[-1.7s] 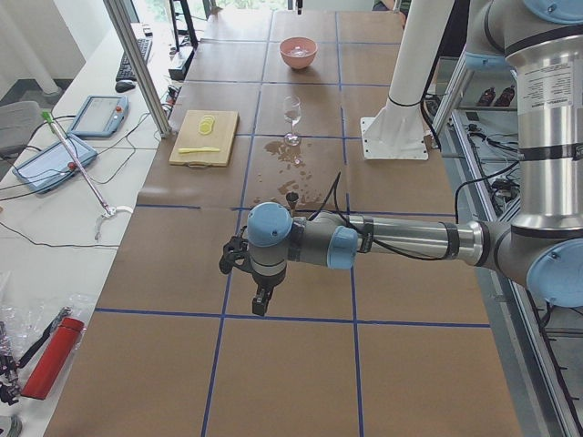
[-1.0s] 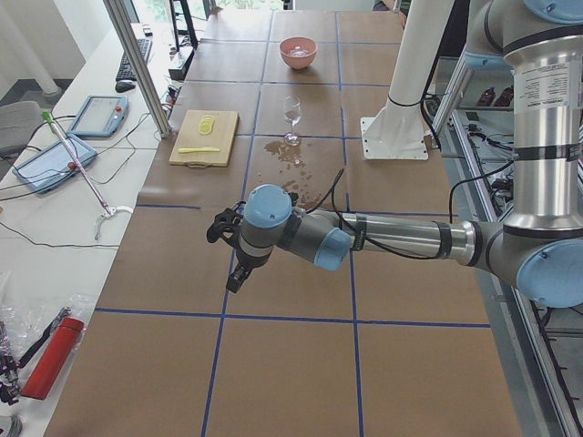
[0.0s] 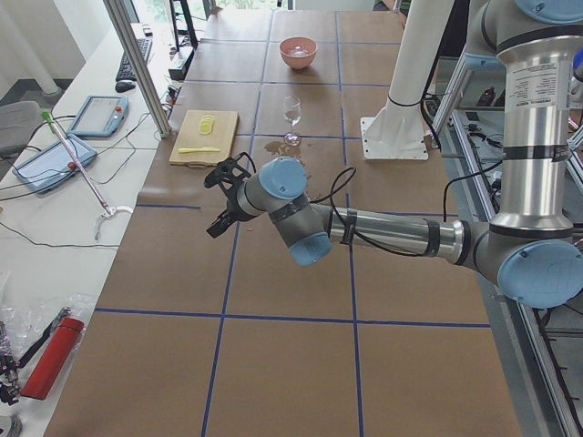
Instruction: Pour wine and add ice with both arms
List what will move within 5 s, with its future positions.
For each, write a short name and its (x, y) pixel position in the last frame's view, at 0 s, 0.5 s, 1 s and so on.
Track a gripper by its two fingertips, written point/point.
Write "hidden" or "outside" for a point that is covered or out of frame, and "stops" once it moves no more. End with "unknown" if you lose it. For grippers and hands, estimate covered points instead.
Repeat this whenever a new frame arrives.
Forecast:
robot's left gripper: (213, 229)/(235, 207) (222, 208)/(237, 185) (245, 201)/(254, 179) (272, 200)/(279, 179) (283, 210)/(289, 191) (286, 213)/(292, 194) (286, 213)/(290, 200) stops

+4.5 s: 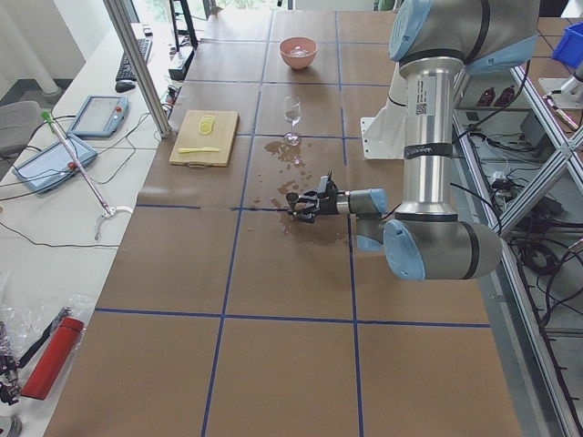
steel jigger: (292, 206) (292, 205) (291, 204) (291, 197) (294, 183) (303, 155) (308, 132) (300, 122) (291, 113) (289, 102) (291, 102)
robot's left gripper: (288, 213)/(292, 201) (288, 212)/(291, 202) (288, 208)/(290, 204) (288, 207)/(290, 203) (289, 186)/(291, 182) (298, 155)/(301, 152) (306, 133)/(310, 131) (298, 123)/(302, 121) (289, 116)/(293, 115) (286, 106)/(290, 105) (287, 110)/(292, 109)

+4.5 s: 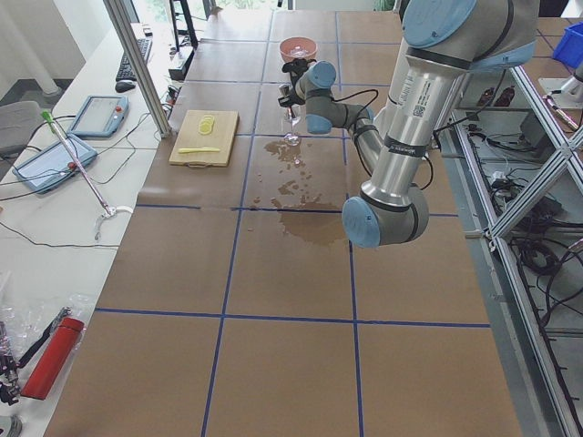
steel jigger: (289, 101) (291, 103) (293, 104) stops
robot's left gripper: (286, 106)/(290, 105) (288, 110)/(292, 109) (292, 108)/(297, 108) stops

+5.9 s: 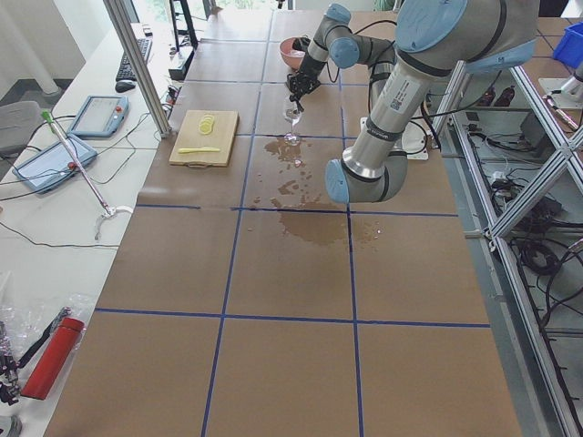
steel jigger: (295, 99) (289, 105) (282, 110) (276, 115) (274, 154) (275, 185) (281, 201) (285, 206) (287, 206) stops
robot's left gripper: (291, 103)/(296, 103) (285, 97)/(288, 96) (280, 100)/(282, 97) (274, 122)/(275, 119) (272, 158)/(272, 154) (272, 194)/(272, 189) (279, 209)/(279, 205) (283, 212)/(283, 207) (286, 211)/(286, 207) stops

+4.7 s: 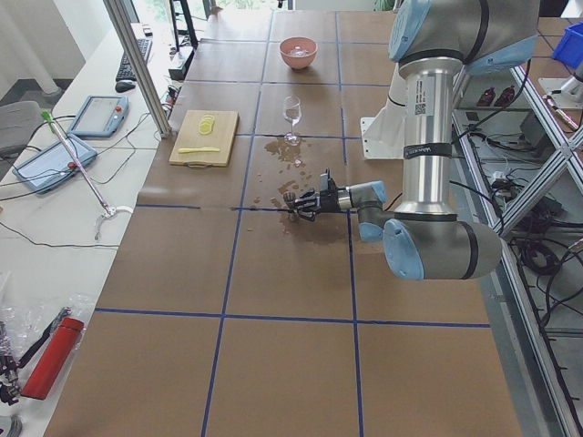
robot's left gripper: (288, 211)/(288, 206) (288, 212)/(289, 207) (290, 217)/(292, 199) (289, 210)/(290, 190) (287, 203)/(291, 182) (284, 190)/(292, 168) (258, 188)/(269, 170) (217, 207)/(233, 192) (178, 237)/(200, 220) (197, 306)/(216, 280) (263, 324)/(269, 290)

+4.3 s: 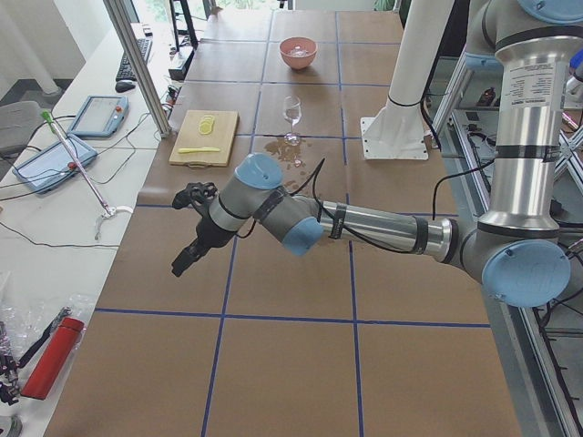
robot's left gripper: (177, 272)/(200, 254) (238, 320)/(248, 288) (271, 326)/(276, 292) (269, 325)/(275, 291) stops
robot's right gripper: (282, 11)/(279, 4) (282, 10)/(280, 4) (287, 25)/(284, 18) (288, 41)/(286, 34) (295, 45)/(292, 37) (298, 54)/(295, 47) (300, 57)/(296, 51) stops

